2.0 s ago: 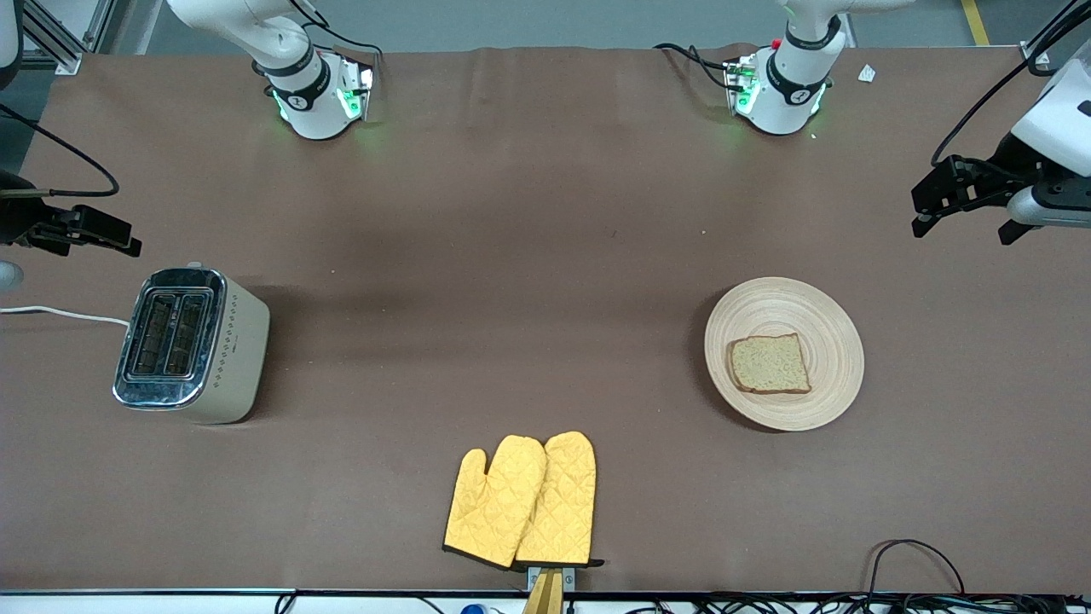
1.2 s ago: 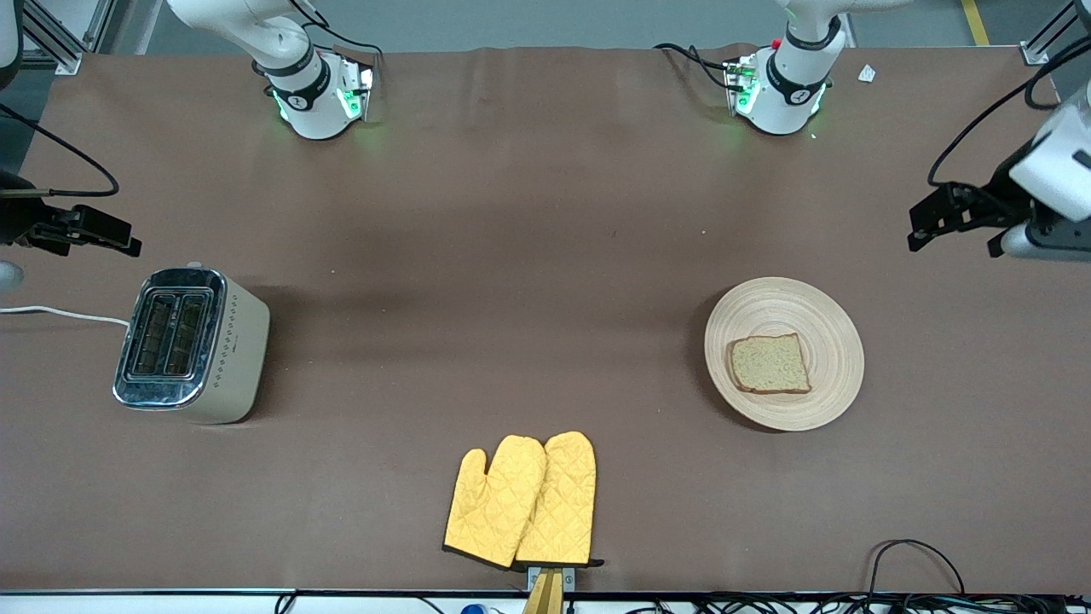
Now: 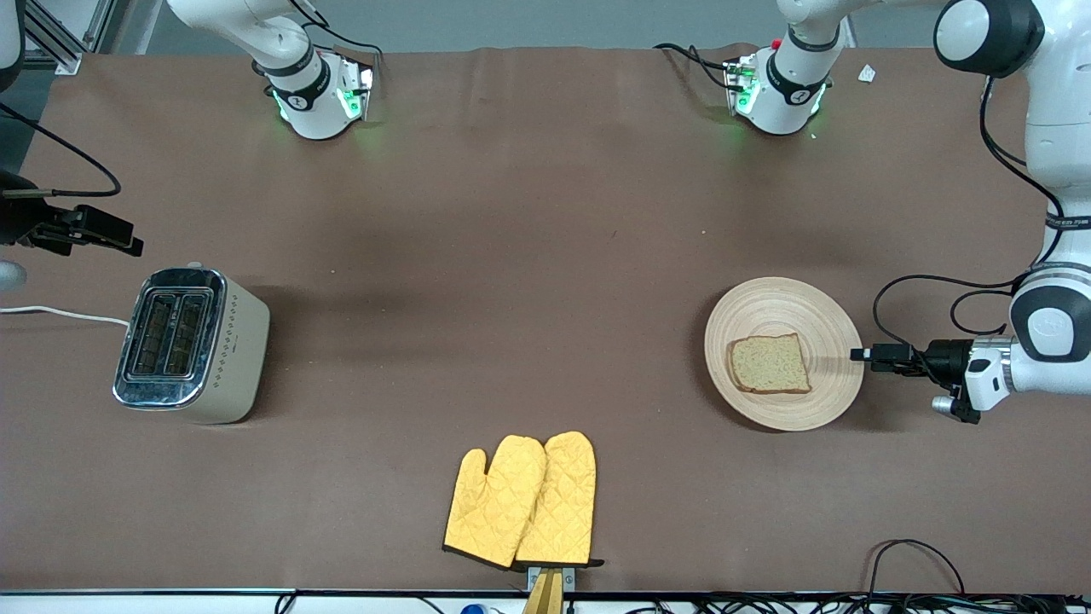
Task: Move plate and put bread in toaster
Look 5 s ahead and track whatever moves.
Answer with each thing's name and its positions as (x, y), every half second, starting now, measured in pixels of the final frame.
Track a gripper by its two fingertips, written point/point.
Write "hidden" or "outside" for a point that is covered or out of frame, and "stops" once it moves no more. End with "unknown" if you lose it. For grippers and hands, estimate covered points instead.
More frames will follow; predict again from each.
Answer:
round wooden plate: (784, 353) (784, 353) (780, 355) (659, 358) (527, 339) (459, 315) (443, 309) stops
slice of bread: (769, 363) (769, 363) (763, 365) (641, 370) (509, 351) (442, 326) (426, 319) stops
robot's left gripper: (852, 356)/(871, 366) (843, 361)/(851, 369) (840, 367)/(842, 369) (744, 382)/(746, 383) (576, 358)/(578, 360) (494, 329)/(496, 331) (491, 335)/(506, 345) (574, 371)/(599, 388) (768, 386)/(799, 410) (881, 345)/(945, 361) (905, 256)/(979, 260)
robot's right gripper: (74, 249)/(139, 250) (77, 250)/(142, 249) (77, 250)/(143, 249) (77, 250)/(143, 249) (77, 250)/(143, 250) (78, 250)/(143, 250) (78, 250)/(144, 250) (79, 250)/(144, 250) (122, 262)/(185, 259) (305, 302)/(354, 304) (334, 302)/(378, 306)

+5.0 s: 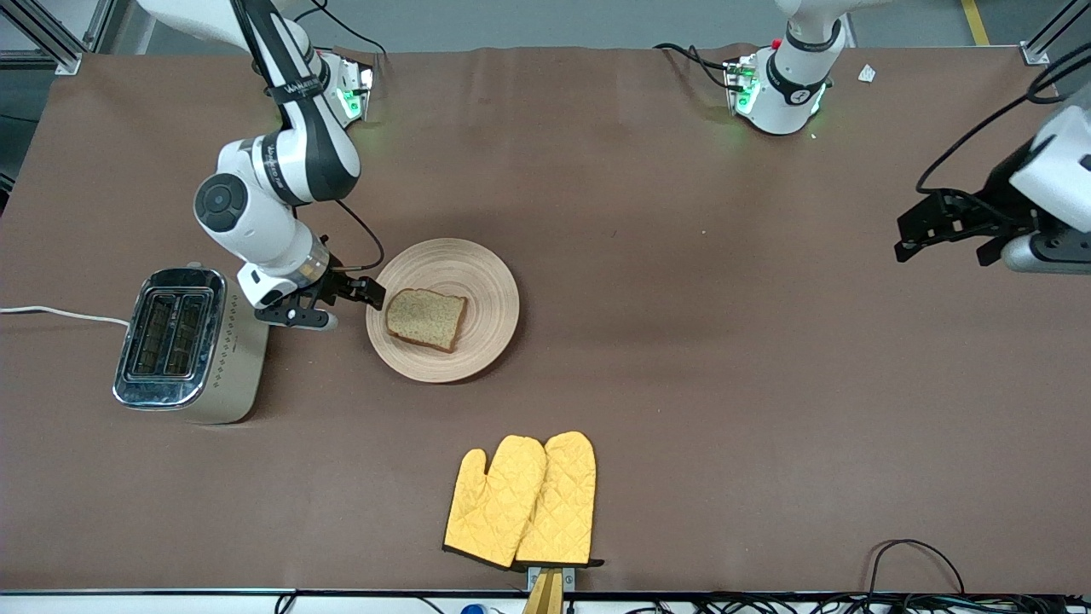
slice of bread: (426, 319) (426, 319) (426, 319) (426, 319) (426, 319) (422, 320) (357, 313) (292, 305) (235, 305) (197, 319) (159, 333)
robot's left gripper: (902, 255)/(977, 259) (890, 234)/(966, 239) (918, 237)/(994, 243) stops
robot's right gripper: (335, 302)/(379, 306) (369, 302)/(411, 306) (385, 302)/(423, 309) (385, 306)/(408, 313) (384, 309)/(404, 314) (393, 312)/(396, 313) (397, 312)/(398, 312) (303, 300)/(304, 300) (179, 286)/(180, 287) (124, 291)/(126, 292) (103, 307)/(105, 307)

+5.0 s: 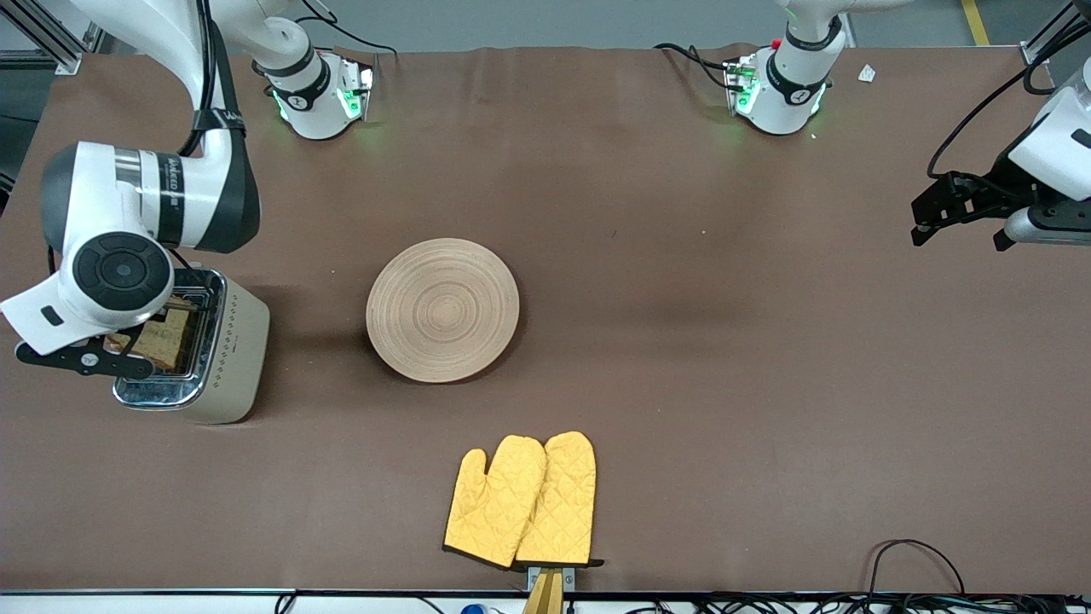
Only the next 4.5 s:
robot's right gripper: (104, 308)/(106, 309) (136, 334)/(137, 335) (153, 341)/(154, 341) (136, 322)/(137, 322) (138, 301)/(140, 301) (130, 294)/(131, 294) (139, 331)/(143, 332) (120, 324)/(171, 335) (59, 257)/(119, 275) (81, 225)/(141, 236)

